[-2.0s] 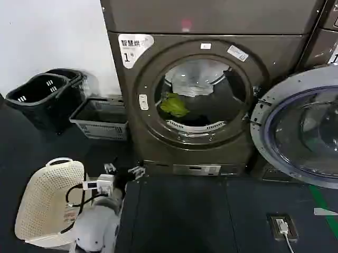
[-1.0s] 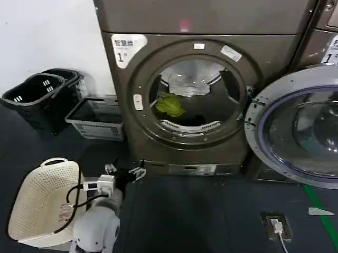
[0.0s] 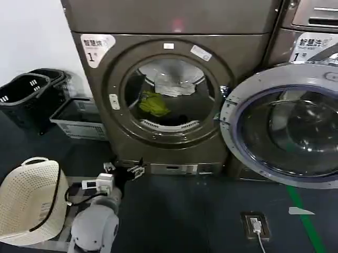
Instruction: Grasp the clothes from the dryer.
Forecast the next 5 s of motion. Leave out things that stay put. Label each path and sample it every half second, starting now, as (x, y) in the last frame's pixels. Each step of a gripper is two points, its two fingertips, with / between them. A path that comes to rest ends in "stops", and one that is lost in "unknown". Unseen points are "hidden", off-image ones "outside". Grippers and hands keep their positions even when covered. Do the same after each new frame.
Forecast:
dark blue garment: (174, 122) (169, 122) (161, 122) (157, 122) (158, 122) (157, 127) (156, 134) (154, 141) (153, 150) (153, 160) (151, 171)

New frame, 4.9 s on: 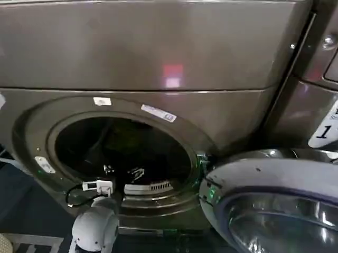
dark blue garment: (151, 171) (151, 171) (151, 171) (151, 171) (151, 171) (151, 171) (151, 171) (153, 170) (155, 168) (156, 159) (149, 150)
robot gripper: (116, 157)/(142, 160) (116, 149)/(139, 152) (125, 148)/(142, 155) (133, 147)/(145, 158) (142, 147)/(147, 161) (147, 153)/(148, 168) (149, 160)/(149, 173) (152, 160)/(152, 169) (154, 161)/(154, 165) (151, 145)/(153, 147) (141, 129)/(144, 130)

